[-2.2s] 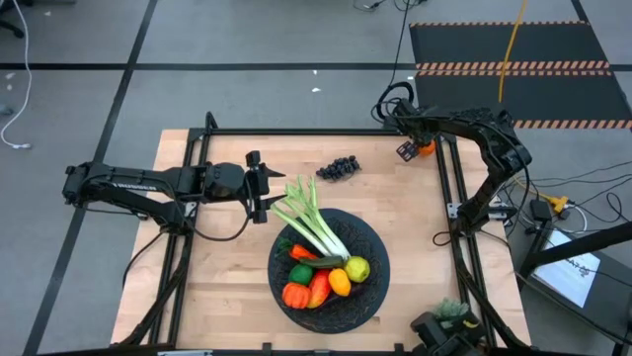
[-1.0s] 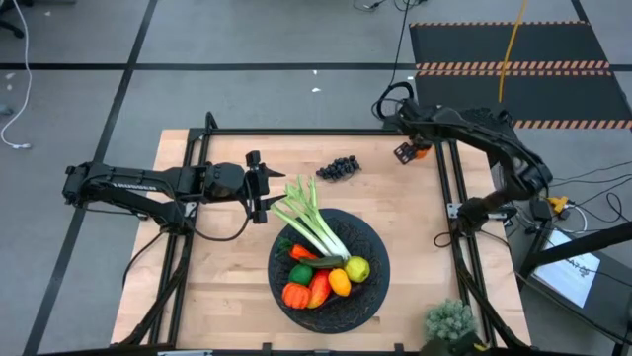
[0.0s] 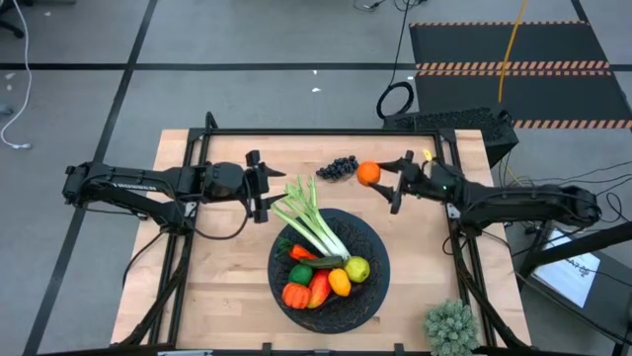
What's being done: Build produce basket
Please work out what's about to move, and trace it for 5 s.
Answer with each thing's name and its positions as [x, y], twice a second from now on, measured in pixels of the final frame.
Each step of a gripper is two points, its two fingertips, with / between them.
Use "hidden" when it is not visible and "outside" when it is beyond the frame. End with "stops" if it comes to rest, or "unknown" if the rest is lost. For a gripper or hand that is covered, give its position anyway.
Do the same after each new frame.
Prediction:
orange: [368, 174] [371, 173] [373, 171] [368, 184] [357, 221] [334, 261] [326, 267] [318, 272] [313, 276] stops
robot's right gripper: [369, 181]/[374, 165] [372, 184]/[378, 166] [374, 178]/[380, 163] [371, 191]/[373, 176] [362, 227]/[361, 209] [338, 268]/[336, 248] [338, 288]/[335, 264] [334, 265]/[335, 239] [344, 195]/[353, 175] [361, 171]/[373, 156] [364, 171]/[375, 157]

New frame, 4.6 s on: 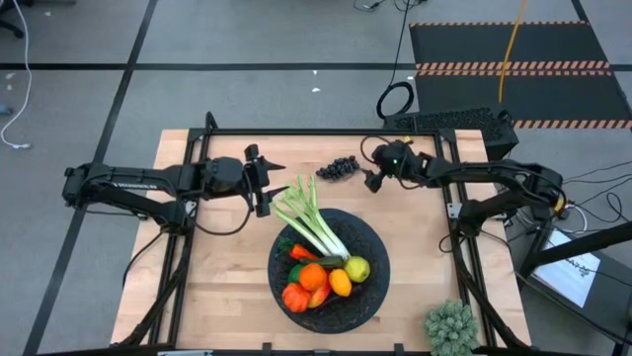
robot's left gripper: [285, 169]/[289, 187] [284, 164]/[289, 182] [284, 164]/[289, 182] [284, 164]/[289, 182] [284, 164]/[289, 182] [286, 163]/[290, 181] [286, 164]/[290, 182] [286, 163]/[290, 181] [285, 163]/[290, 181] [287, 161]/[291, 179] [310, 165]/[314, 184]
robot's right gripper: [362, 168]/[374, 154] [364, 173]/[374, 158] [359, 169]/[367, 158] [359, 167]/[361, 165] [353, 164]/[353, 164] [352, 163]/[352, 163] [359, 179]/[362, 176] [354, 183]/[359, 176] [357, 178]/[358, 178] [353, 170]/[354, 170] [353, 169]/[353, 168]

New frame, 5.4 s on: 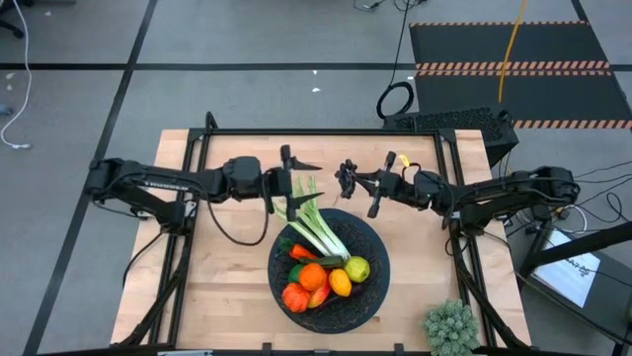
bunch of dark grapes: [347, 179] [336, 191] [327, 194] [327, 195] [324, 195] [312, 197] [296, 226] [288, 248] [286, 253] [288, 252] [299, 251]
robot's left gripper: [321, 170]/[323, 193] [336, 179]/[338, 196] [334, 183]/[334, 198] [333, 192]/[333, 198] [333, 195]/[333, 196] [317, 198]/[317, 198] [298, 226]/[298, 226] [285, 260]/[285, 260] [284, 263]/[283, 264] [288, 253]/[288, 254] [291, 249]/[291, 250]
robot's right gripper: [351, 175]/[351, 175] [342, 188]/[342, 188] [332, 197]/[332, 196] [332, 197]/[332, 197] [334, 201]/[335, 193] [358, 204]/[359, 193] [367, 202]/[367, 197] [362, 220]/[361, 217] [357, 224]/[357, 221] stops

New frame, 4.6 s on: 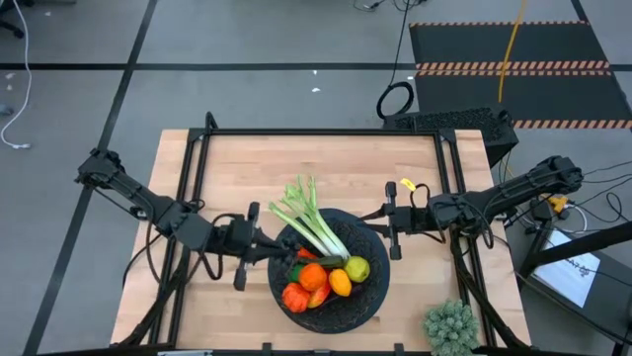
bunch of dark grapes: [288, 251] [302, 251] [325, 256] [345, 259] [340, 252] [342, 247] stops
robot's left gripper: [289, 250]/[289, 250] [296, 248]/[296, 249] [332, 259]/[332, 260] [350, 254]/[349, 254] [332, 235]/[332, 244] [313, 215]/[314, 229] [303, 198]/[304, 209] [270, 189]/[270, 190] [258, 204]/[259, 205] [254, 208]/[254, 208] [253, 208]/[253, 208]
robot's right gripper: [357, 223]/[357, 220] [359, 225]/[359, 222] [380, 233]/[379, 229] [383, 228]/[382, 224] [383, 228]/[382, 225] [381, 228]/[381, 225] [369, 222]/[369, 219] [371, 213]/[371, 210] [380, 214]/[380, 213] [388, 217]/[388, 217] [396, 220]/[396, 220]

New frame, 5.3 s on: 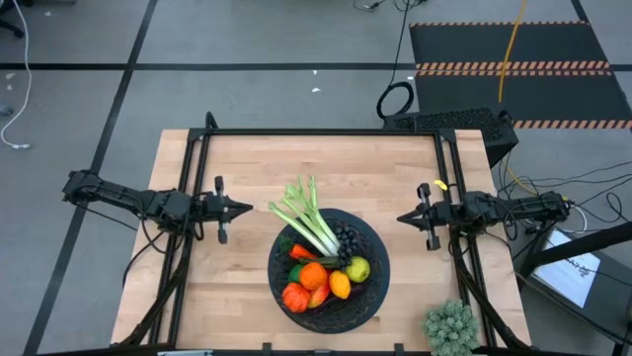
robot's left gripper: [253, 208]/[253, 208] [253, 210]/[254, 211] [251, 212]/[251, 212] [249, 215]/[249, 216] [248, 217]/[248, 217] [238, 219]/[238, 219] [244, 220]/[244, 220] [248, 208]/[248, 208] [248, 204]/[248, 205] stops

